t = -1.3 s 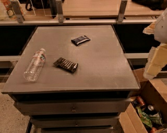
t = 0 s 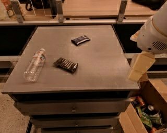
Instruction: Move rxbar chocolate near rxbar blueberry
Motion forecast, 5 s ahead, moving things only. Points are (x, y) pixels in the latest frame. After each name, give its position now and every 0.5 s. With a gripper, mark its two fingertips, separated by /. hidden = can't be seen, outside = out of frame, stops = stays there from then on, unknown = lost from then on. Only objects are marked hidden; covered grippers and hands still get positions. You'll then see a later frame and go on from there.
black rxbar chocolate bar: (66, 65) (66, 65) (66, 65) (66, 65) (66, 65) (66, 65) (66, 65) (66, 65) (65, 66) (65, 68) (65, 69)
robot gripper: (131, 81)/(131, 38) (114, 82)/(115, 41) (100, 82)/(102, 43) (87, 81)/(90, 44) (77, 80)/(82, 46) (69, 79)/(76, 48) (65, 80)/(72, 51) (63, 80)/(71, 53) (63, 77)/(69, 58) (63, 73)/(67, 63) (64, 72)/(67, 64)

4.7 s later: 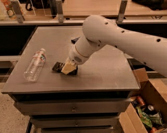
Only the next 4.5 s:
black rxbar chocolate bar: (65, 69) (66, 68) (67, 68) (70, 57) (72, 48) (74, 41) (78, 37) (81, 38) (85, 39) (85, 39)
robot gripper: (64, 72)/(67, 64) (64, 72)/(67, 64) (65, 72)/(69, 63) (68, 61)/(72, 53) (71, 53)/(74, 44) (73, 45)/(76, 37) (76, 41)/(79, 34) (79, 42)/(83, 35) (83, 43)/(86, 36) (80, 45)/(87, 34)

